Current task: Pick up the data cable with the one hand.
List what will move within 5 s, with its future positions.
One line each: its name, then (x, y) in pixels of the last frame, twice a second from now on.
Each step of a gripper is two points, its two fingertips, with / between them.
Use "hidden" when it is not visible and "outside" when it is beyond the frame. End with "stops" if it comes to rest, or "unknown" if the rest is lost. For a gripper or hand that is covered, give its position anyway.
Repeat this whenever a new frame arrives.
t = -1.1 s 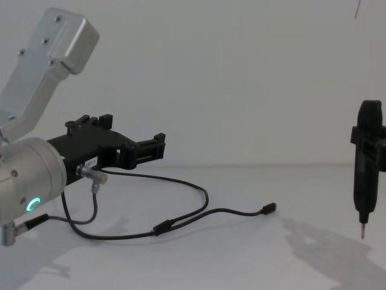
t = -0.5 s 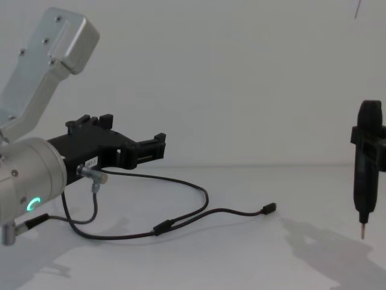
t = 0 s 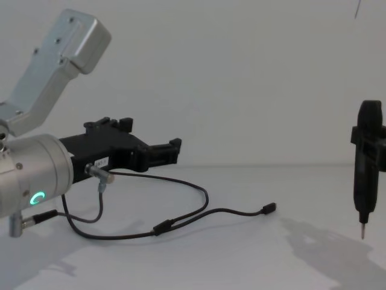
black data cable: (158, 208) (158, 208) (158, 208) (158, 208) (158, 208) (158, 207) (158, 206) (159, 204) (168, 193) (173, 186) (173, 186)
black voltage tester pen: (367, 164) (367, 164) (367, 164) (367, 164) (367, 164) (367, 164) (367, 164) (367, 164) (367, 164) (364, 158) (354, 137)
left gripper: (128, 124)/(177, 149) (151, 151)/(194, 175) (174, 178)/(211, 201) (186, 188)/(220, 210) (201, 199)/(234, 227) (202, 203)/(226, 222) (203, 206)/(218, 218) (204, 209)/(210, 213) (204, 183)/(211, 188) (202, 168)/(209, 172) (197, 168)/(205, 172)
right gripper: (355, 135)/(374, 133) (355, 135)/(374, 133) (355, 135)/(374, 133) (355, 135)/(374, 133) (355, 135)/(374, 133) (355, 135)/(374, 133) (355, 135)/(374, 133) (355, 135)/(374, 133) (355, 135)/(374, 133) (353, 129)/(372, 127) (344, 108)/(363, 108)

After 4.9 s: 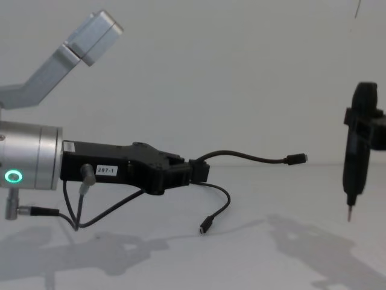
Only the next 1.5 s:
black voltage tester pen: (359, 146) (336, 105) (329, 92) (326, 89)
right gripper: (348, 117)/(367, 116) (328, 75)/(348, 76) (323, 63)/(342, 65) (321, 60)/(340, 62)

